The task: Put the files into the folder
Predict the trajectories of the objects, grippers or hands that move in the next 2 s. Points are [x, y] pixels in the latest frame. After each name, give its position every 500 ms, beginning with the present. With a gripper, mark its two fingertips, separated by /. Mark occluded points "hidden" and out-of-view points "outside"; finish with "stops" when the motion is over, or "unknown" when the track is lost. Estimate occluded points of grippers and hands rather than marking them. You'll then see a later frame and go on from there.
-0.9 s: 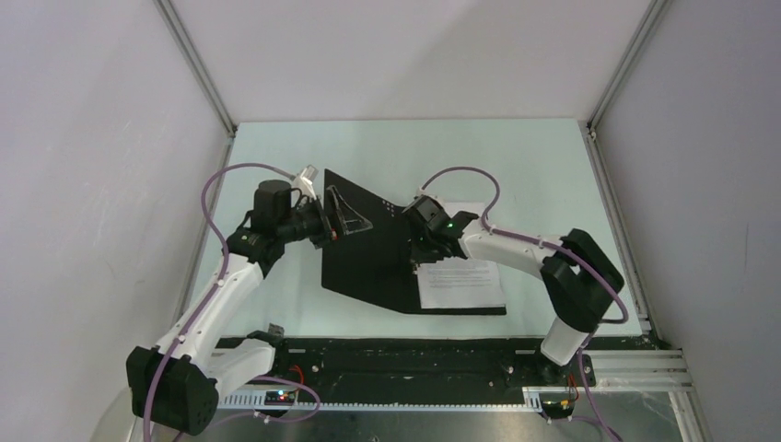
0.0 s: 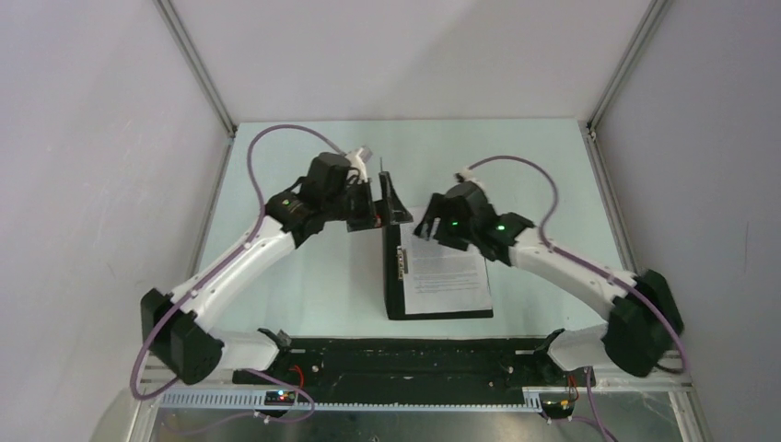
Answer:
robot's left gripper: [383, 224]/[412, 218] [432, 223]/[460, 217] [432, 246]/[459, 240] [405, 202]/[436, 199] [338, 211]/[373, 209]
robot's right gripper: [416, 232]/[440, 238] [490, 219]/[514, 232] [494, 234]/[520, 248] [482, 229]/[514, 243] [482, 220]/[512, 233]

